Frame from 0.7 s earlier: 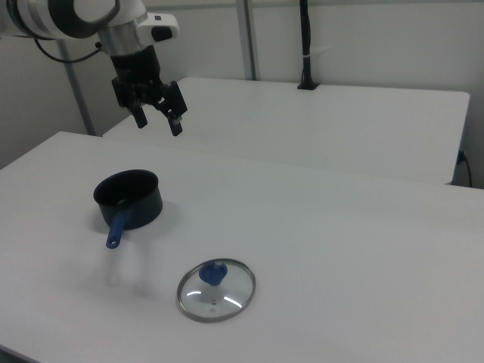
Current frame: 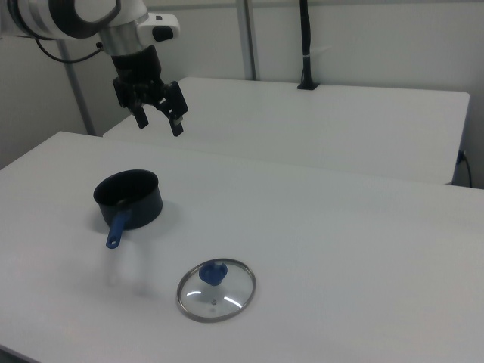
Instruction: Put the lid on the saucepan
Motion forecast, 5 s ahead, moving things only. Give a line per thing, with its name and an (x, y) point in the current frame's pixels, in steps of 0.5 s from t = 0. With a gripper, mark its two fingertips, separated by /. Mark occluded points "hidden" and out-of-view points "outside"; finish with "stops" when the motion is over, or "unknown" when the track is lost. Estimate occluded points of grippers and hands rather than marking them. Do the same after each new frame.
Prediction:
glass lid with blue knob: (216, 290) (216, 290) (216, 290) (216, 290) (214, 289) (203, 265) (178, 211) (154, 171) (131, 176) (124, 181) (124, 184)
gripper: (179, 134)/(147, 127) (187, 149)/(149, 145) (225, 238)/(187, 234) (229, 280)/(194, 273) (227, 281)/(198, 274) (225, 282)/(201, 276) (216, 239)/(194, 234) (156, 161)/(140, 155) (131, 172)/(117, 167) (131, 178)/(117, 172) (131, 180)/(111, 172)

